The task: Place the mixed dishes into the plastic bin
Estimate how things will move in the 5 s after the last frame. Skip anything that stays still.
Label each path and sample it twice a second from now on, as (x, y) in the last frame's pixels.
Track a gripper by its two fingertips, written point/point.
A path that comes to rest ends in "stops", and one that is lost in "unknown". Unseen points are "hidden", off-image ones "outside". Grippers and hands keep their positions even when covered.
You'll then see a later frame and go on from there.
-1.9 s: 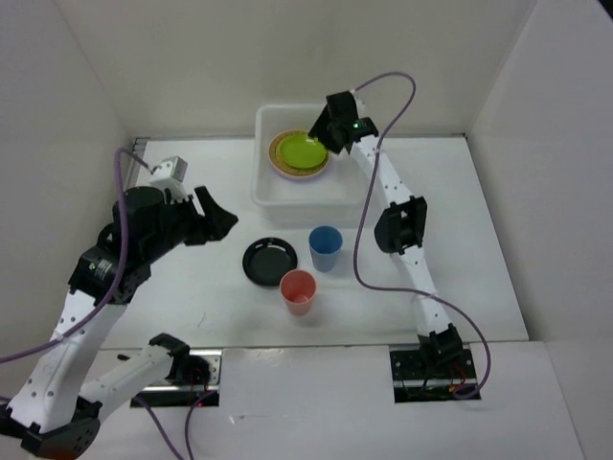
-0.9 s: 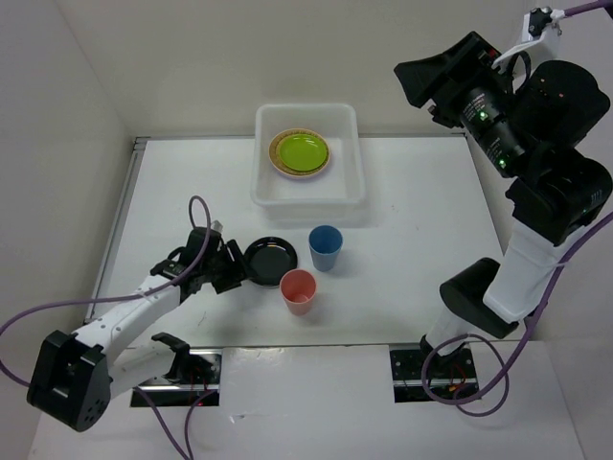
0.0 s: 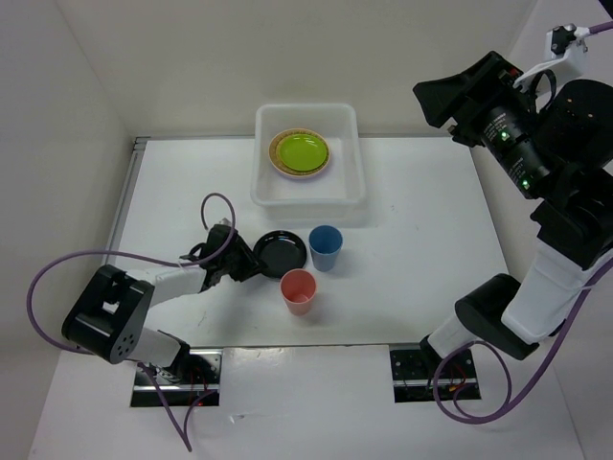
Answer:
black plate: (280, 254) (282, 253) (264, 259) (230, 243) (270, 171) (302, 136) (305, 136) (303, 148) stops
blue cup: (326, 248) (326, 248) (326, 248) (326, 248) (326, 248) (326, 248) (326, 248) (326, 248) (326, 248) (327, 241) (319, 177)
robot's left gripper: (259, 270)/(265, 266) (262, 267)/(262, 267) (242, 271)/(242, 271) (209, 262)/(209, 262) (246, 179)/(246, 179) (282, 143)/(282, 143) (286, 144)/(286, 144) (281, 153)/(287, 149) (275, 147)/(288, 140) (230, 66)/(252, 58) (198, 114)/(226, 110)
robot's right gripper: (418, 85)/(446, 98) (416, 85)/(445, 98) (416, 84)/(444, 96) (404, 82)/(433, 93) (411, 127)/(441, 138) (370, 203)/(395, 212) (361, 210)/(385, 218) (353, 220)/(376, 227) (327, 240)/(349, 243) (341, 241)/(341, 241) (341, 173)/(341, 173)

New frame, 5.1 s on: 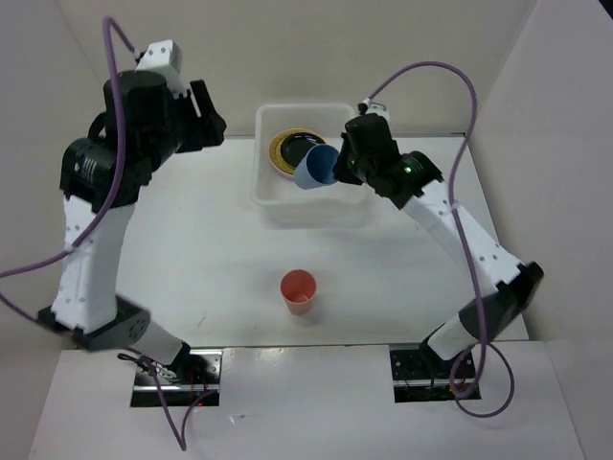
blue cup: (317, 167) (322, 175) (323, 176) (326, 180) stops
salmon-red cup: (298, 291) (298, 291) (298, 291) (298, 291) (298, 291) (295, 289) (287, 255) (274, 167) (280, 158) (286, 176) (289, 180)
robot's left gripper: (193, 127)/(222, 123) (181, 204)/(208, 203) (212, 230)/(234, 231) (254, 250)/(271, 252) (271, 260)/(288, 263) (279, 278)/(291, 281) (276, 263)/(276, 263) (258, 163)/(258, 163) (270, 160)/(270, 160) (274, 178)/(274, 178) (268, 179)/(280, 182)
robot's right gripper: (337, 168)/(337, 168) (337, 174)/(337, 174) (339, 176)/(339, 176) (340, 176)/(343, 176) (333, 170)/(350, 171) (358, 98)/(396, 109) (372, 90)/(411, 103) (399, 102)/(441, 116) (409, 126)/(450, 138) (400, 128)/(440, 139) (395, 132)/(435, 142)

